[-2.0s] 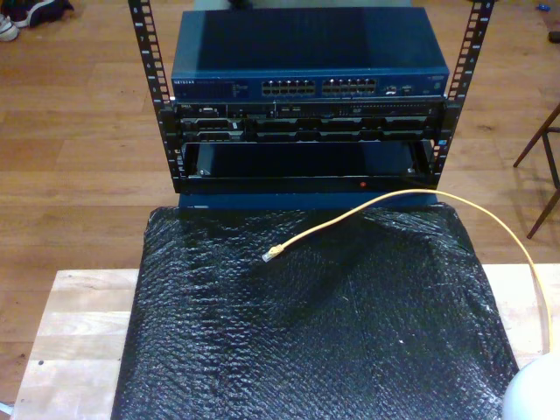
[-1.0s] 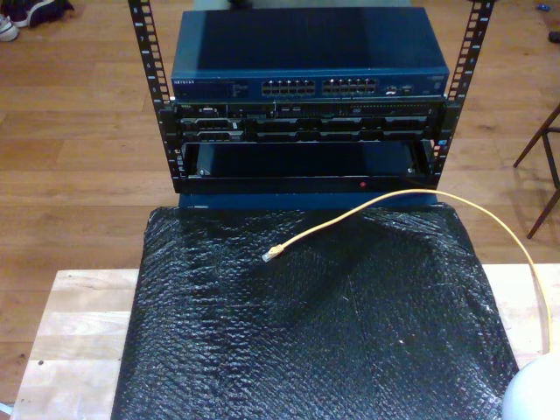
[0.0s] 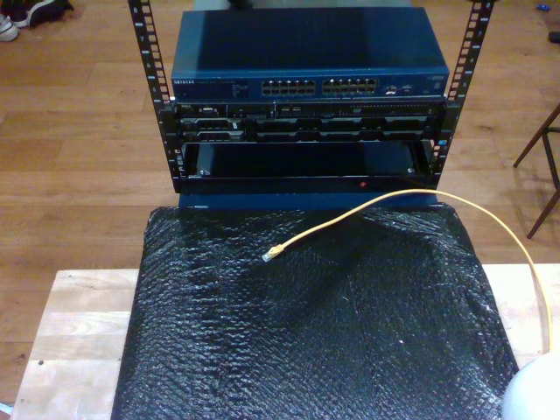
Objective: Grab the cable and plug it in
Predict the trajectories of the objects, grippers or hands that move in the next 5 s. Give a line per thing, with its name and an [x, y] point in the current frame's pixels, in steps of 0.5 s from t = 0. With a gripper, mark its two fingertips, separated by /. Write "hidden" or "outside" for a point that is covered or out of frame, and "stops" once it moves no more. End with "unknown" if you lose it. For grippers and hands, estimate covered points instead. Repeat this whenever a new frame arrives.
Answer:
robot's left gripper: outside outside outside outside outside outside outside outside outside outside [86, 405]/outside
robot's right gripper: outside outside outside outside outside outside/[558, 197] outside/[558, 162] [487, 172]/[477, 126] [415, 155]/[397, 107] [365, 203]/[337, 162] [328, 243]/[297, 209]

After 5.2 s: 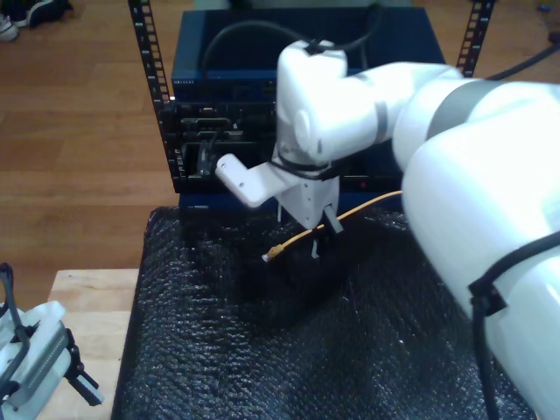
robot's left gripper: [94, 401]/outside [107, 395]/outside stops
robot's right gripper: [325, 251]/[293, 219] [306, 255]/[276, 224] [300, 253]/[273, 222] [300, 255]/[275, 224] [297, 255]/[278, 230] [297, 256]/[280, 230] [299, 256]/[284, 234] [296, 252]/[284, 235] [295, 252]/[284, 235] [295, 253]/[287, 240] [295, 255]/[288, 244]

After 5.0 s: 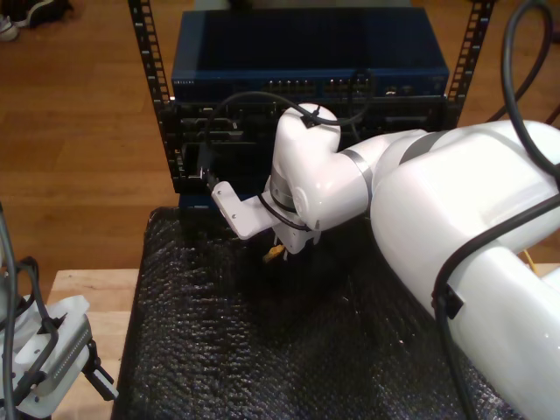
yellow ethernet cable: [477, 212] [477, 212] [479, 214] [491, 226] [520, 252] [550, 279] [539, 268] [507, 264] [483, 266] [472, 265] [469, 262]
robot's left gripper: [109, 395]/outside [110, 395]/outside [109, 395]/outside [124, 359]/[91, 417] [179, 295]/[155, 355] [237, 255]/[218, 314] [279, 235]/[258, 294] [310, 179]/[296, 237] [346, 140]/[335, 198] [344, 135]/[333, 190] [337, 136]/[328, 188]
robot's right gripper: [295, 255]/[288, 244] [294, 254]/[287, 244] [294, 253]/[290, 248] [316, 243]/[313, 237] [422, 210]/[420, 202] [509, 255]/[507, 245] [478, 238]/[476, 228] [433, 199]/[433, 191] [410, 181]/[411, 173] [387, 182]/[388, 174] [383, 177]/[384, 170]

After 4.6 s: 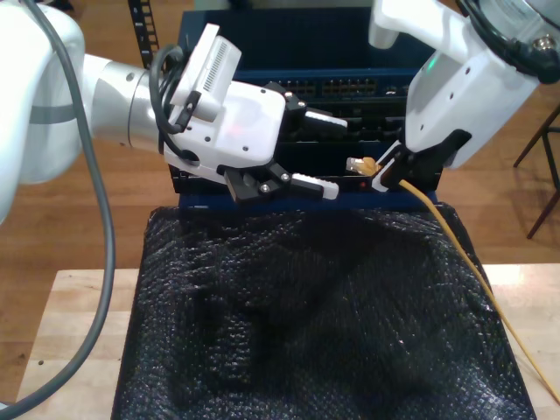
yellow ethernet cable: [471, 265] [469, 262] [465, 255] [462, 255] [462, 257] [461, 258] [460, 258] [460, 258] [460, 262] [459, 263] [457, 265]
robot's left gripper: [344, 135]/[333, 191] [337, 137]/[328, 187] [337, 137]/[328, 187] [335, 149]/[330, 180] [335, 158]/[332, 174] [332, 154]/[329, 176] [332, 155]/[329, 176] [333, 160]/[331, 172] [333, 164]/[333, 171] [334, 163]/[333, 169] [329, 183]/[327, 187]
robot's right gripper: [386, 182]/[387, 174] [382, 174]/[383, 166] [369, 161]/[370, 154] [364, 165]/[365, 157] [364, 166]/[365, 159] [364, 168]/[364, 161] [361, 171]/[362, 163] [360, 171]/[361, 164] [353, 176]/[354, 166] [369, 171]/[367, 110] [398, 174]/[380, 95]

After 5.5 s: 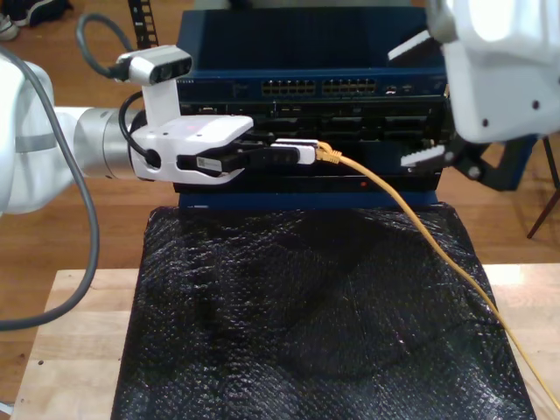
yellow ethernet cable: [455, 266] [452, 265] [450, 264] [446, 264] [443, 265] [441, 266] [437, 267] stops
robot's left gripper: [314, 158]/[312, 161] [309, 153]/[304, 154] [302, 144]/[297, 145] [295, 139]/[289, 140] [296, 140]/[289, 141] [295, 140]/[289, 141] [291, 136]/[284, 137] stops
robot's right gripper: [416, 158]/[403, 62] [393, 166]/[378, 60] [390, 161]/[377, 52] [395, 157]/[384, 46] [334, 169]/[323, 59] [336, 182]/[329, 74] [347, 194]/[339, 91] [348, 181]/[341, 83] [339, 167]/[334, 78] [309, 164]/[303, 95] [309, 157]/[304, 98]

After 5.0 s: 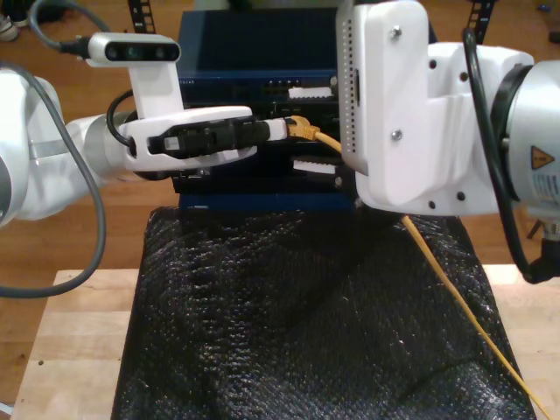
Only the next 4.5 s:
yellow ethernet cable: [436, 266] [438, 265] [441, 265] [444, 264] [450, 263] [452, 263] [452, 263] [457, 262] stops
robot's left gripper: [292, 137]/[285, 138] [290, 137]/[282, 138] [290, 136]/[282, 137] [290, 137]/[282, 138] [290, 137]/[282, 138] [290, 136]/[282, 137] [290, 138]/[282, 138] [290, 138]/[282, 138] [290, 138]/[282, 138] [296, 138]/[258, 140]
robot's right gripper: [309, 157]/[304, 98] [309, 155]/[305, 105] [310, 147]/[308, 107] [309, 147]/[307, 109] [309, 143]/[307, 109] [308, 141]/[307, 111] [308, 140]/[307, 111] [307, 138]/[306, 114] [306, 137]/[306, 123] [306, 136]/[306, 122]

